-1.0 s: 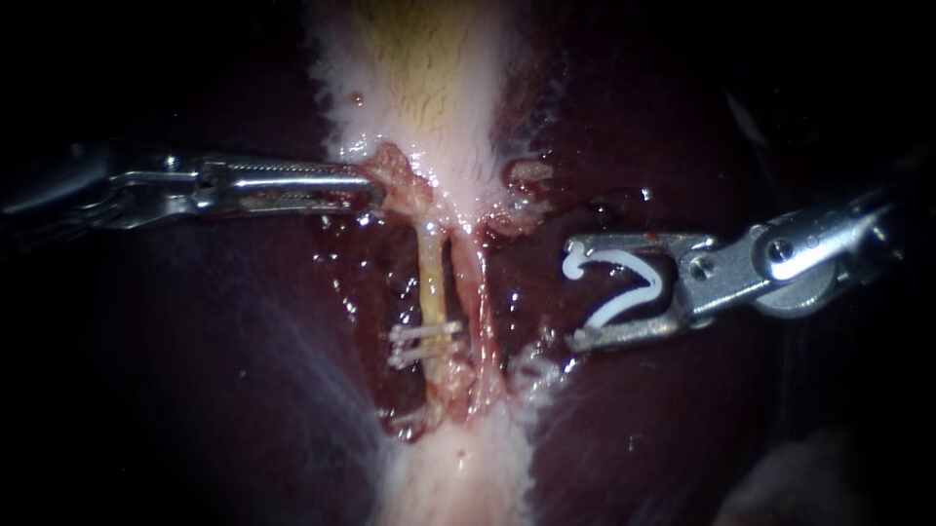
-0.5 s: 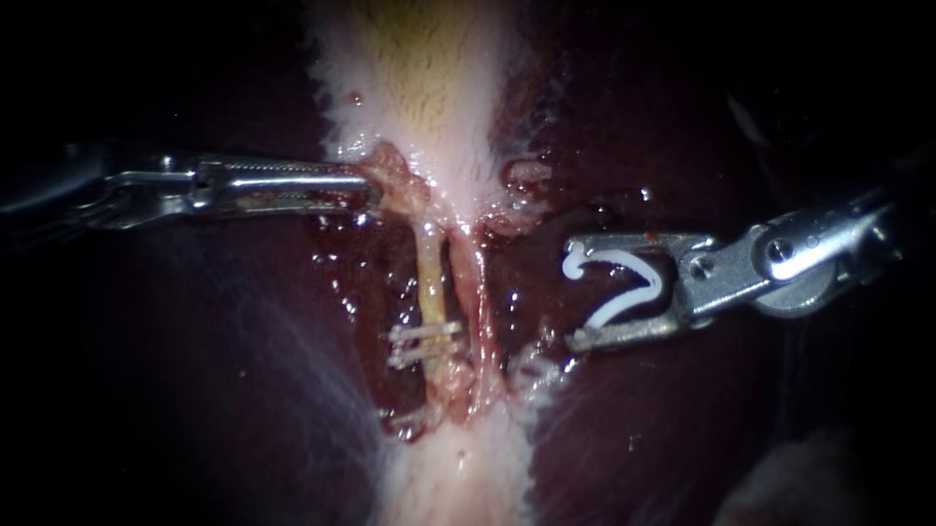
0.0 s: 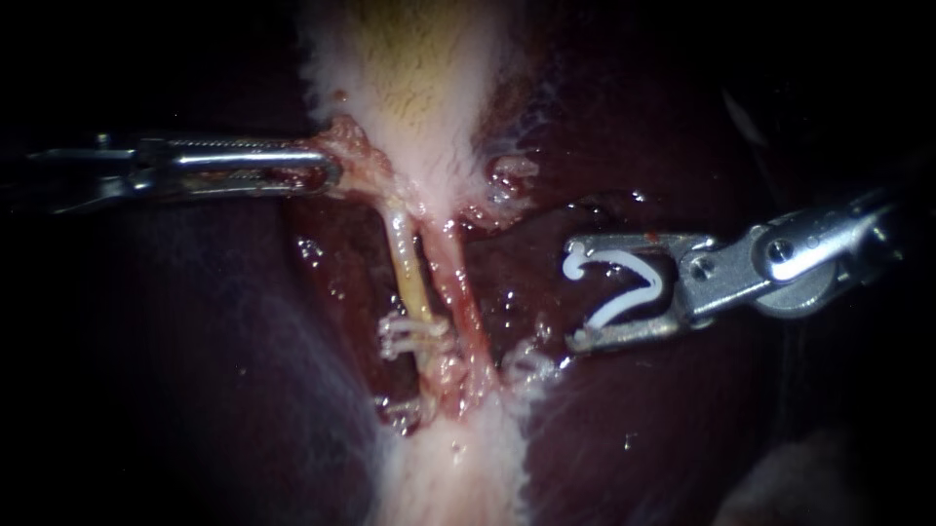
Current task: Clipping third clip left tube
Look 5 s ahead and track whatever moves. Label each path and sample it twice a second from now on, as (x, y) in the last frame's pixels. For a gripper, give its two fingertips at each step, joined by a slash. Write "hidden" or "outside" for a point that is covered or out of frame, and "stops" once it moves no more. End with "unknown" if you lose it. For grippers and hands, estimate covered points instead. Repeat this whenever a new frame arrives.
white surgical clip: (614, 283) (614, 285) (585, 290) (535, 300) (490, 306) (461, 301) (441, 280) (415, 262) (396, 256) (380, 254) (366, 249)
yellow duct: (414, 294) (407, 293) (404, 292) (404, 292) (403, 292) (402, 292) (399, 290) (393, 286) (391, 284) stops
left gripper: (339, 162)/(338, 181) (325, 164)/(323, 183) (318, 165)/(317, 184) (318, 166)/(316, 185) (317, 167)/(316, 186) (317, 167)/(316, 186) (316, 169)/(315, 187) stops
right gripper: (567, 245)/(570, 343) (568, 246)/(570, 344) (540, 253)/(539, 350) (493, 264)/(488, 358) (450, 272)/(441, 364) (424, 268)/(413, 357) (408, 245)/(394, 331) (383, 229)/(372, 312) (362, 226)/(351, 305) (344, 225)/(331, 300) (328, 223)/(313, 292)

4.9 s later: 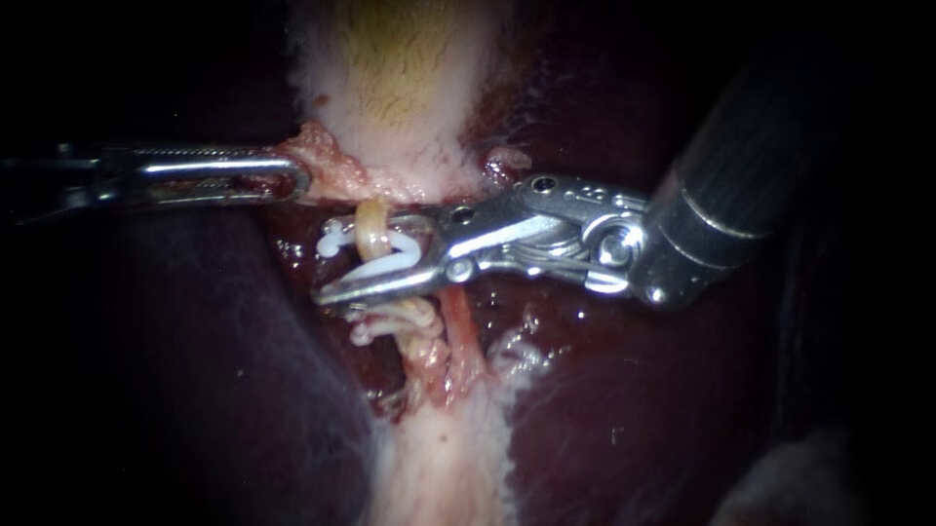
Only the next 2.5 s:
white surgical clip: (367, 251) (363, 238) (358, 229) stops
right gripper: (329, 225)/(314, 297) (322, 215)/(309, 276) (314, 212)/(303, 260) (310, 219)/(304, 246) (309, 223)/(306, 237) (313, 221)/(310, 234)

